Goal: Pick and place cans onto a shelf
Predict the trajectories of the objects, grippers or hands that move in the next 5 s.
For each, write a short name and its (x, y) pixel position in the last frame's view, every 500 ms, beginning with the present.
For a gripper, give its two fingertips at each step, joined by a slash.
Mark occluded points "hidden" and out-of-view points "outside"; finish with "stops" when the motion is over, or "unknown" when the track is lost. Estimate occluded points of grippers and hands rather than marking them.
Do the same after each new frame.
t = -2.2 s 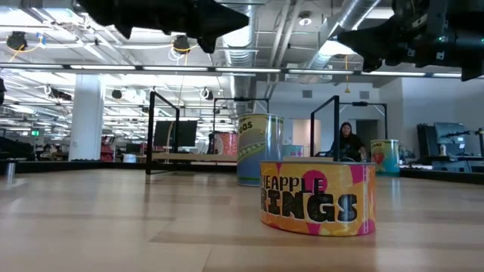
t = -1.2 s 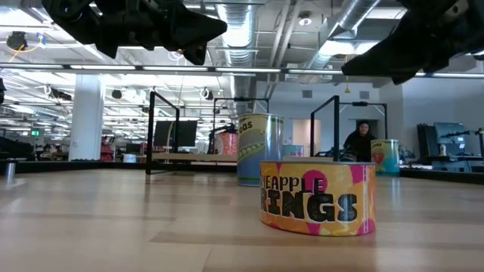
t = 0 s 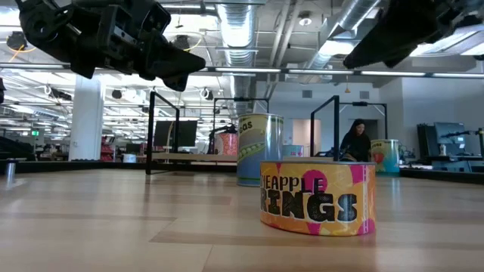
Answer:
blue and green peas can: (260, 150) (260, 150) (260, 150) (261, 150) (259, 142) (242, 123) (200, 106) (197, 125) (198, 131) stops
robot's left gripper: (203, 63)/(203, 63) (200, 66)/(200, 66) (218, 67)/(218, 67) (256, 92)/(252, 90) (257, 121)/(255, 123) (253, 88)/(253, 88) (208, 92)/(208, 92) (210, 106)/(210, 106) (206, 115)/(207, 115) (202, 117)/(203, 118) (219, 83)/(219, 83)
robot's right gripper: (350, 64)/(350, 65) (322, 96)/(317, 104) (349, 126)/(349, 126) (322, 82)/(322, 82) (332, 74)/(332, 74) (332, 72)/(332, 72) (332, 70)/(331, 71) (331, 67)/(331, 67) stops

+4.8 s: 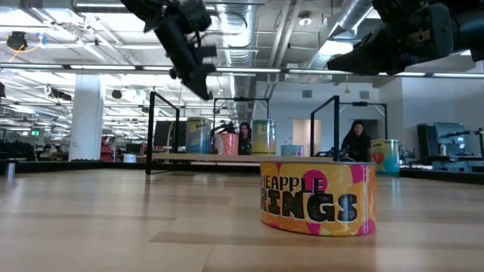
robot's left gripper: (207, 100)/(208, 101) (230, 60)/(230, 60) (204, 62)/(204, 62) (200, 52)/(199, 51) (195, 51)/(194, 51) (196, 52)/(196, 52) (185, 67)/(185, 67) (186, 70)/(186, 70) (190, 71)/(190, 71) (191, 73)/(191, 73) (189, 80)/(189, 80)
robot's right gripper: (330, 65)/(330, 65) (329, 62)/(329, 62) (329, 42)/(328, 43) (318, 29)/(317, 30) (317, 34)/(317, 34) (325, 24)/(324, 25) (358, 69)/(358, 69) (381, 84)/(381, 84) (386, 115)/(389, 114) (366, 125)/(375, 123) (369, 141)/(377, 140)

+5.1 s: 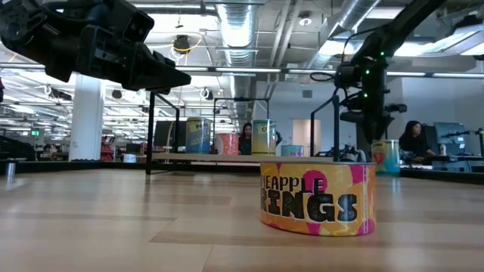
teal tomatoes can: (386, 157) (388, 157) (389, 129) (333, 60) (284, 72) (267, 122) (268, 131) stops
robot's left gripper: (189, 80)/(189, 80) (189, 79)/(189, 79) (189, 79)/(189, 79) (189, 78)/(189, 78) (187, 82)/(187, 82) (186, 80)/(186, 80) (186, 80)/(186, 79) (186, 80)/(186, 80) (186, 80)/(185, 80) (181, 83)/(181, 83) (177, 87)/(177, 87)
robot's right gripper: (371, 144)/(378, 142) (375, 143)/(375, 143) (378, 118)/(378, 118) (344, 38)/(344, 38) (285, 44)/(285, 44) (271, 105)/(271, 105) (272, 110)/(272, 110) (269, 110)/(269, 109) (264, 96)/(264, 94) (272, 63)/(272, 63) (289, 35)/(289, 35)

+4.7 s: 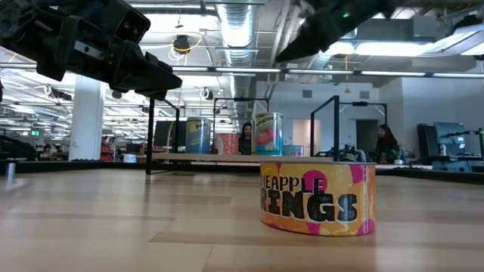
robot's left gripper: (179, 83)/(179, 83) (178, 86)/(178, 86) (190, 79)/(190, 79) (163, 61)/(163, 60) (78, 54)/(66, 49) outside outside outside outside outside outside
robot's right gripper: (277, 60)/(277, 60) (302, 35)/(302, 35) (327, 77)/(326, 77) (347, 81)/(347, 81) (347, 81)/(347, 81) (346, 83)/(346, 84) stops

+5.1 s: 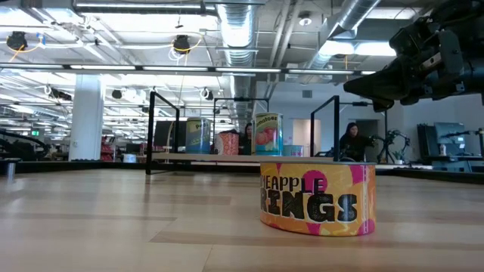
teal tomatoes can: hidden (75, 119) (140, 121) (194, 128) (191, 132) stops
robot's left gripper: outside (48, 72)/(48, 72) (184, 75)/(184, 75) (193, 106)/(193, 106) (191, 113)/(191, 113) (194, 107)/(194, 108) (212, 59)/(212, 59) (186, 32)/(185, 31) (182, 37)/(182, 37) (181, 52)/(180, 52) (181, 57)/(181, 57)
robot's right gripper: (345, 86)/(345, 86) (345, 84)/(345, 85) (345, 83)/(344, 84) (344, 82)/(344, 83) (344, 82)/(344, 82) (344, 82)/(344, 82) (342, 83)/(341, 84) (399, 109)/(398, 110) outside outside (457, 131)/(454, 131)

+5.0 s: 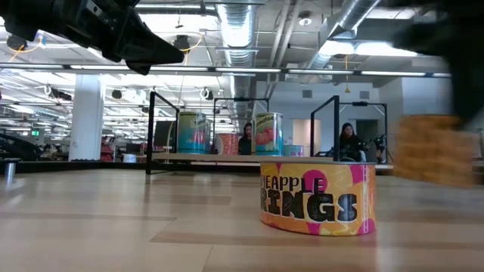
small orange patterned can: (436, 150) (241, 132) (250, 153) (235, 162) (232, 164) (231, 164) (231, 164) (232, 157) (234, 141) (235, 125) (230, 131)
robot's left gripper: (181, 57)/(181, 57) (181, 57)/(181, 56) (181, 57)/(181, 57) (181, 57)/(181, 57) (178, 59)/(178, 59) (193, 46)/(193, 46) (229, 94)/(227, 94) (240, 137)/(237, 142) (231, 143)/(230, 143) (242, 113)/(242, 113) (237, 122)/(237, 122)
robot's right gripper: (457, 131)/(454, 131) (256, 122)/(255, 122) (259, 138)/(259, 138) (250, 145)/(247, 142) (270, 102)/(270, 102) (311, 88)/(311, 88) (323, 83)/(322, 83) stops

